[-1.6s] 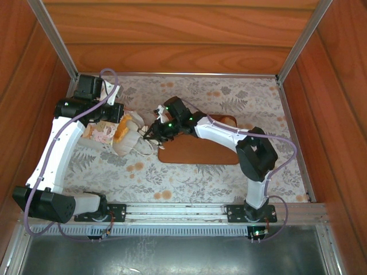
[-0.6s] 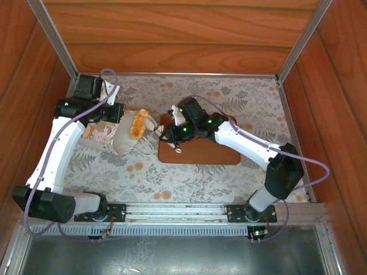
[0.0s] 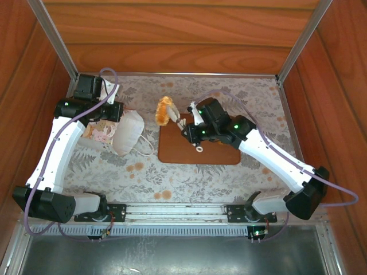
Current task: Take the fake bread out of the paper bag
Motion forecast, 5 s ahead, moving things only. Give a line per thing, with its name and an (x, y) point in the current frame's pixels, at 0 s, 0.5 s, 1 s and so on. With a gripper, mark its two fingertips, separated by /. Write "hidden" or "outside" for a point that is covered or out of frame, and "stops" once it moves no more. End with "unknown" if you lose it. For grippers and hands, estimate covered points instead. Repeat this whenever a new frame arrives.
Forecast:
ridged golden bread: (164, 111) hidden hidden hidden (196, 135) (198, 135) (198, 130) (202, 122) stops
cream tongs: (183, 126) (203, 135) (216, 143) (205, 145) (200, 147) (209, 144) (208, 142) (209, 135) (209, 129) (211, 132) (213, 135)
robot's right gripper: (183, 133)/(187, 132) (208, 138)/(214, 137) (215, 140)/(220, 138) (204, 149)/(209, 146) (199, 153)/(207, 149) (209, 151)/(217, 147) (210, 148)/(217, 144) (210, 141)/(217, 137) (211, 136)/(216, 132) (211, 148)/(216, 145) (215, 143)/(221, 140)

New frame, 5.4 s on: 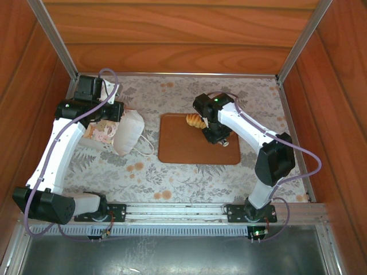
cream tongs: (213, 134) (210, 135) (177, 134) (157, 136) (140, 138) (129, 137) (122, 133) (119, 132) (116, 131) (116, 130) (121, 131)
robot's right gripper: (216, 142)/(222, 139) (211, 141)/(217, 139) (177, 141)/(182, 141) (156, 143)/(161, 145) (140, 146)/(145, 147) (127, 139)/(133, 142) (123, 137)/(129, 140) (118, 134)/(124, 138) (120, 134)/(127, 138) (116, 134)/(123, 137) (121, 134)/(126, 136)

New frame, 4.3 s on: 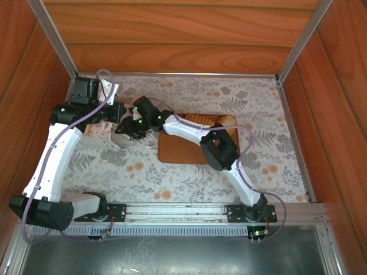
printed paper bag: (108, 128) (111, 130) (114, 131) (118, 133) (120, 135) (118, 133) (116, 131) (114, 132) stops
triangular brown pastry: hidden hidden hidden hidden hidden hidden hidden hidden (130, 128) (127, 128) (123, 130)
cream tongs: (114, 129) (119, 131) (124, 132) (129, 133) (136, 134) (138, 134) (132, 134) (134, 133) (142, 134) (141, 135) (137, 136)
robot's left gripper: (126, 110)/(126, 110) (126, 110)/(126, 110) (124, 110)/(124, 110) (124, 110)/(124, 110) (123, 110)/(123, 110) (123, 109)/(123, 110) (123, 109)/(123, 109) (120, 110)/(120, 110) stops
robot's right gripper: (116, 132)/(124, 136) (117, 134)/(123, 137) (127, 136)/(132, 137) (133, 137)/(137, 138) (140, 138)/(145, 139) (141, 140)/(150, 141) (135, 140)/(141, 141) (136, 138)/(141, 139) (146, 141)/(153, 142) (142, 139)/(151, 139) (138, 141)/(146, 142)

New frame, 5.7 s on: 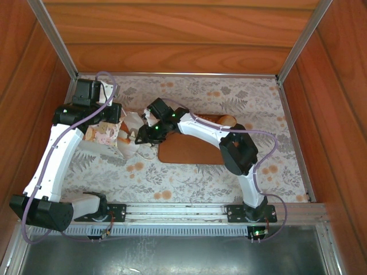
triangular brown pastry: (121, 132) (120, 132) (125, 130) (134, 131) (150, 137) (161, 133) (171, 128) stops
cream tongs: (134, 137) (134, 140) (140, 136) (151, 137) (167, 146) (175, 143) (183, 139) (183, 138) stops
robot's right gripper: (136, 144)/(144, 144) (135, 146)/(141, 146) (141, 143)/(147, 142) (152, 145)/(157, 143) (168, 152)/(172, 150) (189, 150)/(194, 149) (183, 145)/(188, 144) (184, 144)/(190, 142) (185, 144)/(192, 142) stops

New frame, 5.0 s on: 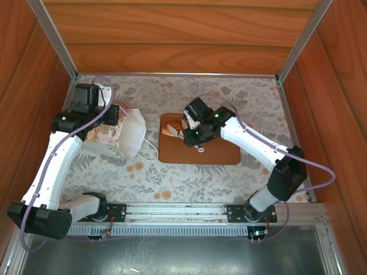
triangular brown pastry: (173, 128) (171, 135) (171, 137) (171, 137) (170, 137) (171, 133) (172, 128) stops
cream tongs: (185, 136) (182, 130) (177, 129) (171, 129) (165, 129) (172, 135) (180, 140) (171, 144) (152, 147) (133, 150) (126, 148)
robot's right gripper: (185, 143)/(194, 140) (183, 137)/(191, 135) (183, 134)/(191, 132) (182, 132)/(190, 130) (166, 138)/(172, 137) (180, 152)/(187, 152) (181, 153)/(187, 152) (181, 147)/(187, 147) (154, 156)/(159, 155) (133, 156)/(139, 155) (128, 155)/(135, 155)

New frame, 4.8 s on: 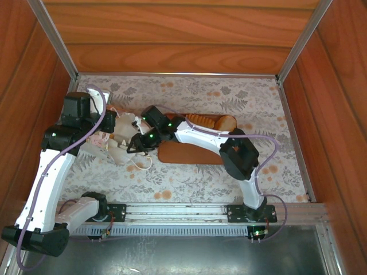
croissant: (107, 137) (106, 138) (109, 139) (113, 141) (120, 143) (118, 144) (123, 142) (132, 139) (154, 132) (181, 129) (198, 136)
cream tongs: (127, 147) (126, 149) (134, 147) (140, 147) (137, 144) (139, 150) (148, 147) (158, 145) (179, 145) (202, 148) (211, 155)
robot's right gripper: (128, 152)/(134, 152) (127, 155)/(132, 155) (135, 152)/(139, 152) (142, 152)/(147, 152) (139, 150)/(146, 151) (142, 156)/(148, 154) (148, 156)/(152, 153) (159, 150)/(164, 146) (178, 149)/(183, 145) (211, 158)/(217, 156) (214, 160)/(221, 159)

